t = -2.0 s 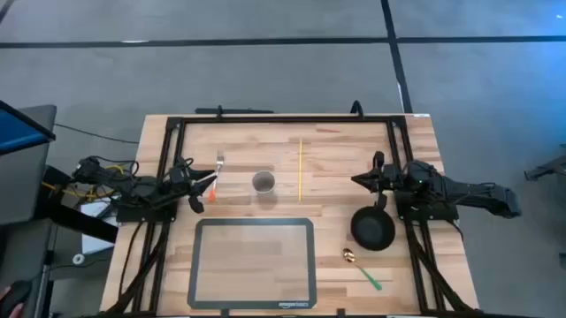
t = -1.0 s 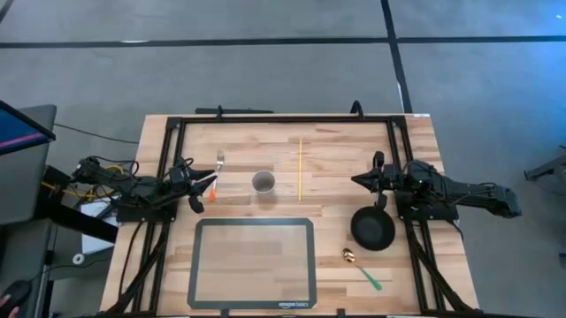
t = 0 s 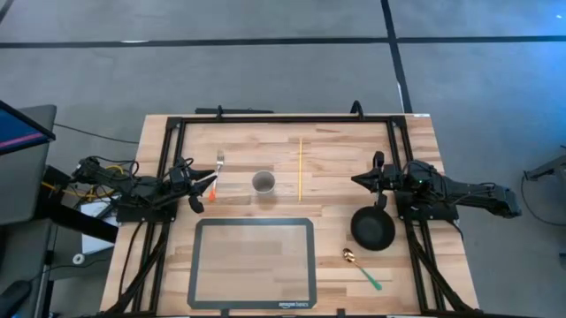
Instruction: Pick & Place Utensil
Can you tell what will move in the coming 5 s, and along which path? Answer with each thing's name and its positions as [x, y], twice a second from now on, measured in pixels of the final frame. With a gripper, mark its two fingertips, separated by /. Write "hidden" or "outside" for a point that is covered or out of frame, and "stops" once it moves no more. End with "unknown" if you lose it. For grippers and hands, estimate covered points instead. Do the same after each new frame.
robot's left gripper: [215, 171]/[217, 176] [215, 171]/[217, 176] [215, 171]/[217, 176] [215, 171]/[217, 176] [215, 171]/[217, 176] [212, 161]/[215, 165] [211, 159]/[214, 163] [211, 159]/[214, 163] [213, 160]/[215, 165] [205, 173]/[204, 179] [247, 182]/[246, 188]
robot's right gripper: [351, 178]/[351, 178] [351, 178]/[351, 178] [351, 178]/[351, 178] [351, 178]/[351, 178] [351, 178]/[351, 178] [351, 177]/[351, 177] [353, 172]/[353, 172] [355, 181]/[354, 178] [348, 205]/[346, 197] [347, 224]/[349, 217] [355, 242]/[359, 236]

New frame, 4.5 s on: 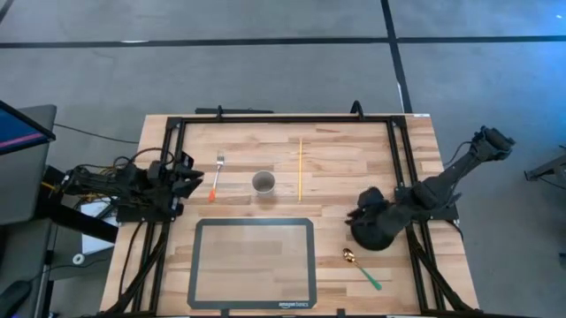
black bowl: [372, 228] [371, 228] [369, 228] [369, 227] [330, 228] [292, 245] [264, 268] [258, 268] [254, 271] stops
robot's left gripper: [205, 173]/[204, 179] [247, 182]/[246, 188] [247, 176]/[248, 182] [247, 176]/[248, 182] [247, 175]/[248, 182] [247, 175]/[247, 181] [245, 172]/[246, 179] [244, 171]/[245, 178] [244, 172]/[245, 178] [244, 172]/[245, 178] [243, 165]/[244, 171]
robot's right gripper: [347, 224]/[349, 217] [355, 242]/[359, 236] [355, 241]/[358, 235] [353, 247]/[356, 242] [337, 248]/[337, 248] [295, 272]/[295, 271] [279, 290]/[279, 290] [272, 286]/[272, 286] [274, 287]/[271, 284] [278, 290]/[272, 283] [296, 255]/[291, 248]

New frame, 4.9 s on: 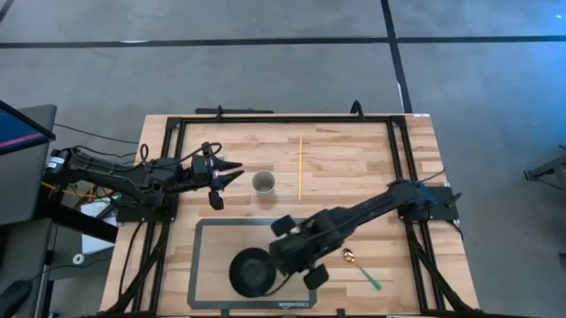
gold spoon with green handle: [361, 268] [361, 268] [361, 268] [361, 268] [361, 268] [360, 268] [352, 264] [336, 253] [329, 248] stops
robot's right gripper: [292, 261]/[288, 254] [306, 236]/[302, 228] [335, 232]/[335, 225] [367, 262]/[370, 257] [362, 276]/[365, 271] [360, 273]/[363, 269] [355, 265]/[355, 265] [339, 251]/[339, 251] [330, 251]/[330, 251] [327, 254]/[327, 249] [320, 255]/[321, 249]

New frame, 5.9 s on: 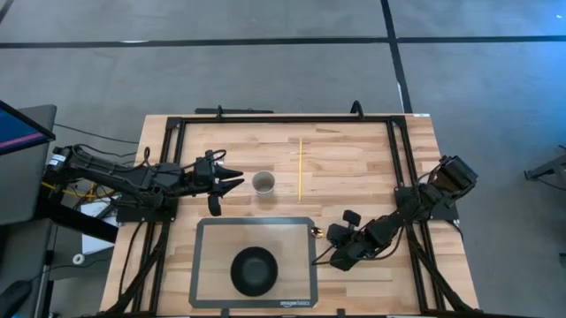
gold spoon with green handle: [333, 240] [310, 245] [295, 255] [281, 266] [271, 269] [265, 265] stops
robot's left gripper: [244, 174]/[245, 179] [245, 187]/[245, 193] [235, 260]/[235, 261] [241, 268]/[241, 268] stops
robot's right gripper: [332, 238]/[332, 238] [311, 244]/[311, 243] [285, 273]/[285, 273] [276, 272]/[276, 272] [274, 276]/[274, 276] [267, 264]/[267, 263] [267, 273]/[267, 272] [267, 269]/[267, 268] stops

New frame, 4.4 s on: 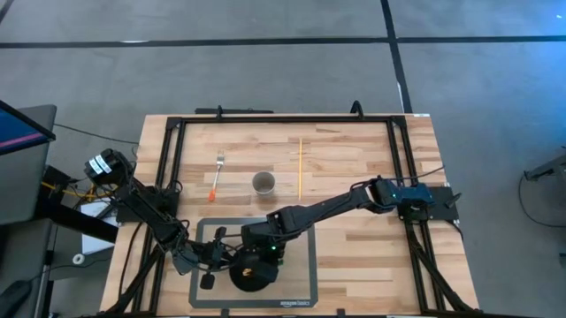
fork with orange handle: [217, 176] [217, 176] [217, 176] [217, 176] [217, 176] [217, 176] [222, 175] [234, 174] [242, 173] [240, 221] [239, 274]
robot's left gripper: [239, 264]/[239, 264] [241, 267]/[241, 267] [244, 239]/[244, 241] [235, 177]/[239, 184] [224, 168]/[229, 172] [216, 176]/[221, 178] [213, 177]/[217, 179] [229, 179]/[230, 179] [238, 171]/[239, 172] [253, 255]/[253, 256] [235, 274]/[235, 275]
robot's right gripper: [266, 271]/[267, 267] [265, 270]/[267, 266] [268, 247]/[268, 245] [307, 208]/[307, 207] [309, 196]/[309, 196] [307, 190]/[307, 190] [306, 189]/[306, 189] [306, 191]/[306, 191] [308, 202]/[308, 202] [296, 202]/[296, 202] [281, 207]/[281, 207]

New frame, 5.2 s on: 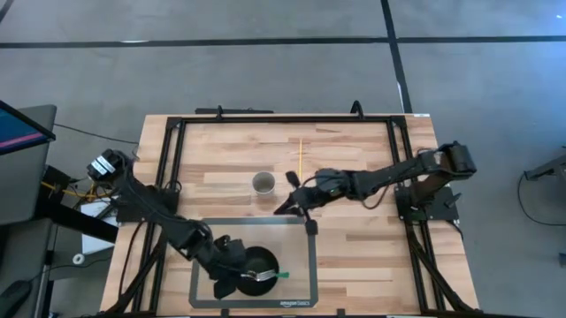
fork with orange handle: [244, 274] [241, 261] [244, 264] [239, 264] [244, 264] stops
robot's left gripper: [239, 275]/[239, 276] [238, 260]/[238, 261] [240, 264]/[241, 265] [236, 264]/[236, 265] [242, 264]/[242, 266] [243, 265]/[243, 266] [243, 265]/[243, 266] [243, 264]/[244, 267] [245, 260]/[246, 264] [251, 240]/[251, 245] [252, 222]/[252, 227]
robot's right gripper: [274, 214]/[274, 214] [274, 236]/[274, 236] [271, 258]/[271, 258] [271, 261]/[271, 261] [272, 263]/[272, 263] [272, 263]/[272, 263] [272, 258]/[272, 258] [272, 257]/[272, 257] [271, 257]/[271, 257] [271, 238]/[271, 238] [296, 188]/[296, 188]

